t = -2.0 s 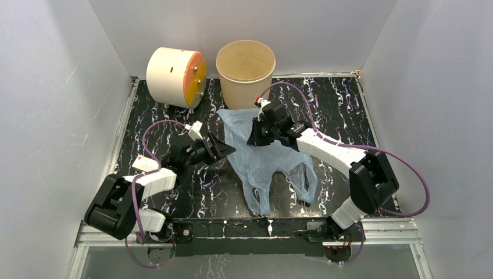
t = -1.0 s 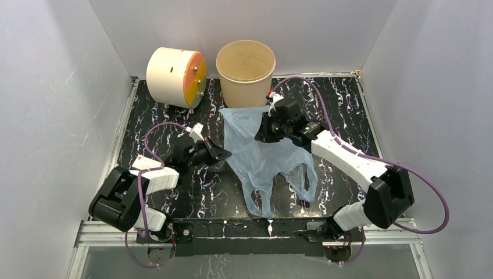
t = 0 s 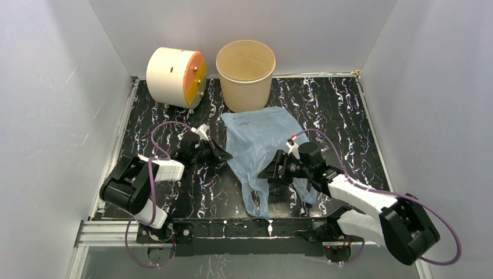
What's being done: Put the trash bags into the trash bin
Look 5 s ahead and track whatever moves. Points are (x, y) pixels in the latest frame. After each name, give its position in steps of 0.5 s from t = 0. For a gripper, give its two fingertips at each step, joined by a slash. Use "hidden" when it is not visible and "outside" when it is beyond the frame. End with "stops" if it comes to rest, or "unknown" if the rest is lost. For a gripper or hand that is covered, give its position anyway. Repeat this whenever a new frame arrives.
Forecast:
blue plastic trash bag: (266, 153) (263, 149) (268, 143) (271, 143) stops
robot's left gripper: (232, 156)/(232, 156) (225, 152)/(229, 148) (225, 150)/(233, 150) (258, 175)/(268, 183) (263, 174)/(272, 181) (270, 176)/(271, 177) (264, 177)/(264, 178) (262, 176)/(262, 176) (255, 170)/(264, 177) (261, 171)/(270, 177) (261, 168)/(267, 172)
robot's right gripper: (259, 175)/(266, 179) (257, 148)/(257, 148) (273, 139)/(273, 139) (259, 137)/(259, 137) (254, 137)/(254, 137) (259, 136)/(260, 137) (261, 149)/(268, 153) (256, 155)/(256, 155) (255, 150)/(255, 150) (253, 145)/(253, 145) (253, 145)/(253, 145)

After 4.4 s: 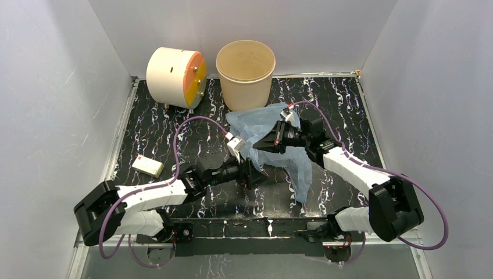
blue plastic trash bag: (271, 141) (271, 141) (271, 141) (270, 141) (269, 140) (268, 138) (265, 134) (262, 133) (259, 130) stops
robot's left gripper: (261, 171)/(270, 178) (260, 167)/(266, 171) (265, 170)/(265, 171) (258, 167)/(258, 167) (253, 167)/(254, 168) (252, 168)/(252, 168) (254, 170)/(255, 170) (257, 171)/(258, 171) (260, 168)/(260, 168) (257, 164)/(257, 164) (254, 161)/(254, 162)
robot's right gripper: (253, 145)/(253, 145) (253, 145)/(253, 145) (253, 146)/(253, 146) (269, 142)/(283, 148) (292, 181)/(307, 193) (285, 185)/(287, 186) (283, 150)/(288, 153) (263, 141)/(271, 143) (245, 154)/(260, 145) (256, 141)/(256, 141) (264, 131)/(267, 132)

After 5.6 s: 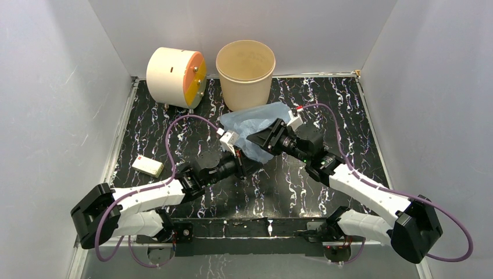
blue plastic trash bag: (257, 129) (259, 130) (261, 131) (262, 132) (261, 132) (259, 133) (259, 132) (260, 127) (262, 120) (263, 113) (267, 119)
robot's left gripper: (262, 164)/(263, 164) (261, 163)/(262, 163) (243, 156)/(244, 156) (252, 161)/(253, 161) (252, 161)/(253, 161) (252, 160)/(253, 160) (248, 160)/(249, 160) (228, 90)/(229, 90) (229, 180)/(229, 180) (215, 115)/(216, 116) (247, 159)/(247, 159)
robot's right gripper: (248, 136)/(254, 140) (257, 139)/(257, 139) (280, 134)/(284, 134) (268, 132)/(275, 137) (260, 137)/(265, 140) (258, 141)/(262, 143) (272, 138)/(272, 138) (305, 87)/(305, 87) (292, 166)/(292, 166) (319, 105)/(319, 105) (301, 140)/(301, 140)

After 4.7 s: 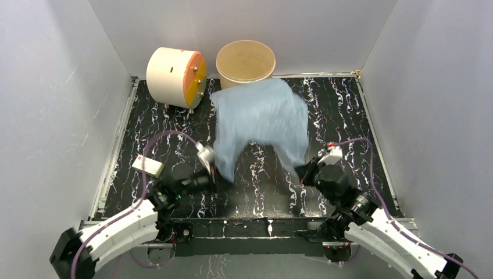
blue plastic trash bag: (260, 119) (272, 118) (282, 125) (281, 128) (274, 123) (275, 128) (280, 143) (267, 143) (242, 123) (243, 119) (248, 113)
robot's left gripper: (237, 182)/(237, 183) (242, 93)/(242, 94) (236, 199)/(237, 199) (235, 135)/(236, 136) (255, 105)/(256, 106) (240, 195)/(241, 195) (256, 153)/(257, 153) (213, 136)/(214, 136) (210, 76)/(211, 76) (222, 184)/(222, 184) (211, 116)/(212, 116)
robot's right gripper: (296, 165)/(296, 165) (320, 78)/(320, 78) (311, 161)/(311, 161) (338, 116)/(338, 116) (318, 95)/(318, 95) (311, 163)/(311, 163) (326, 135)/(326, 135) (287, 141)/(287, 141) (256, 90)/(256, 90) (298, 178)/(298, 178) (317, 107)/(317, 107)

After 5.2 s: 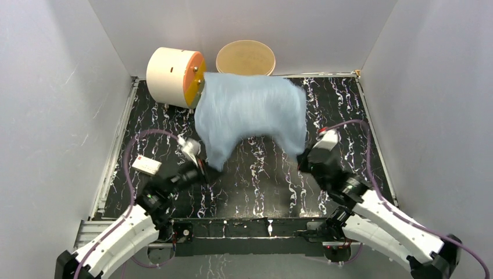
blue plastic trash bag: (250, 112) (276, 137) (273, 140) (267, 144) (263, 147) (264, 145) (265, 144) (268, 143) (272, 141) stops
robot's left gripper: (225, 169)/(226, 170) (243, 150)/(243, 150) (242, 142)/(243, 142) (233, 155)/(233, 155) (249, 156)/(249, 156) (250, 155)/(250, 155) (251, 157)/(251, 157) (252, 157)/(252, 157) (246, 164)/(251, 166) (246, 162)/(251, 165) (250, 163)/(251, 163)
robot's right gripper: (299, 154)/(299, 154) (320, 133)/(320, 133) (289, 137)/(289, 137) (249, 154)/(249, 154) (252, 148)/(252, 148) (245, 151)/(246, 151) (244, 147)/(246, 148) (242, 144)/(243, 144) (250, 138)/(250, 138) (254, 141)/(254, 141) (254, 141)/(254, 141)

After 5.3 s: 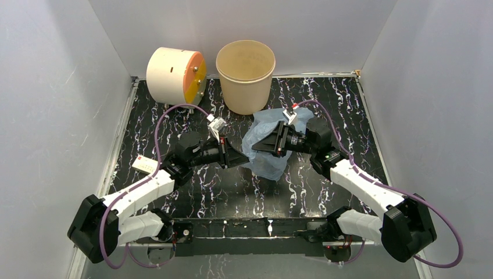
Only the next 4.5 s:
blue plastic trash bag: (274, 141) (277, 140) (276, 140) (275, 140) (273, 141) (273, 141) (273, 140) (277, 138) (315, 117) (328, 122)
robot's left gripper: (250, 159)/(250, 159) (249, 157)/(249, 157) (250, 156)/(251, 156) (251, 157)/(252, 157) (251, 160)/(251, 161) (251, 160)/(251, 160) (251, 160)/(252, 160) (247, 160)/(253, 162) (233, 150)/(247, 153) (220, 115)/(238, 109)
robot's right gripper: (252, 146)/(254, 148) (258, 143)/(262, 147) (252, 144)/(255, 150) (248, 144)/(250, 149) (246, 143)/(246, 143) (245, 143)/(246, 147) (240, 145)/(242, 148) (257, 135)/(257, 135) (324, 86)/(324, 86) (313, 143)/(313, 143)

